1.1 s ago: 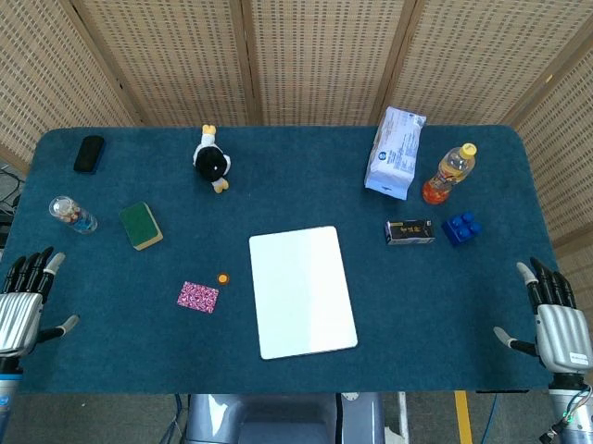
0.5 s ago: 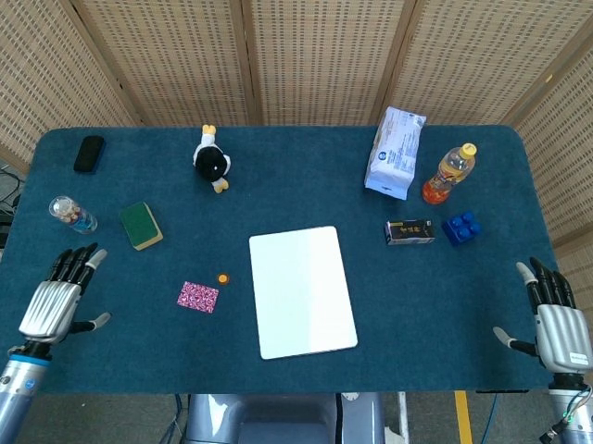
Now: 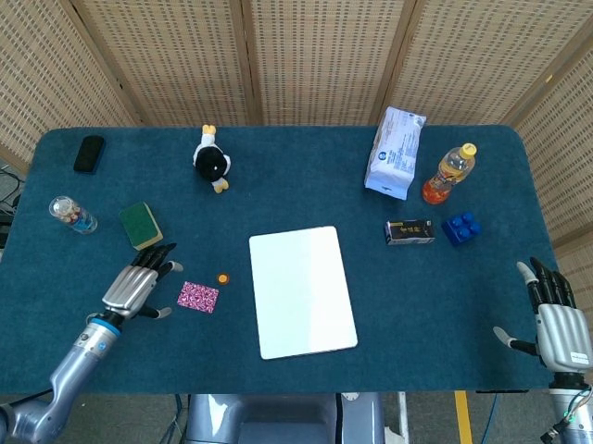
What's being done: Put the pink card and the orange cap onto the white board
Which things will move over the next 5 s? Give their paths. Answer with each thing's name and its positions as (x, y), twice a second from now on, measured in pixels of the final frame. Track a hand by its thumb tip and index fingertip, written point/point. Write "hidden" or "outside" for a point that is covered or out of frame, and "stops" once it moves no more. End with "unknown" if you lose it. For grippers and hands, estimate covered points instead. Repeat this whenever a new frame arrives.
pink patterned card: (197, 297) (197, 297) (197, 297) (197, 297) (198, 297) (195, 296) (193, 290) (213, 273) (256, 258) (281, 259) (281, 259)
left robot hand: (170, 311)/(182, 268) (182, 315)/(194, 277) (189, 314)/(200, 281) (191, 311)/(201, 282) (191, 310)/(200, 283) (189, 307)/(197, 283) (188, 299)/(194, 277) (207, 283)/(214, 261) (249, 268)/(259, 241) (265, 274)/(283, 233) (243, 278)/(254, 259)

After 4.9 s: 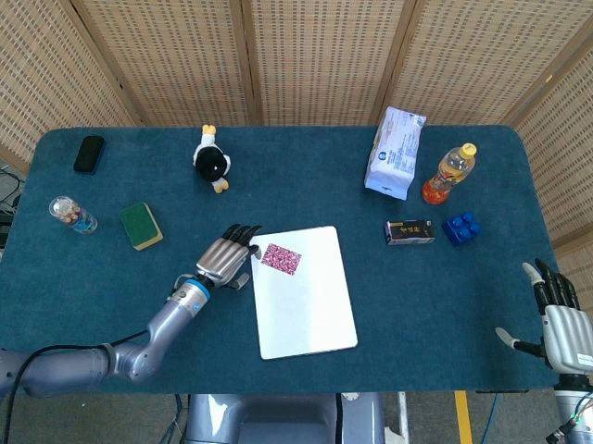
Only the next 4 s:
small orange cap: hidden (222, 278) (222, 278) (221, 278) (216, 271) (230, 253) (271, 253) (274, 257) (274, 257)
left robot hand: (247, 276)/(258, 256) (223, 289)/(234, 269) (221, 288)/(231, 269) (220, 287)/(227, 271) (214, 279)/(221, 264) (229, 263)/(235, 247) (270, 262)/(277, 245) (271, 266)/(282, 244) (267, 265)/(285, 213)

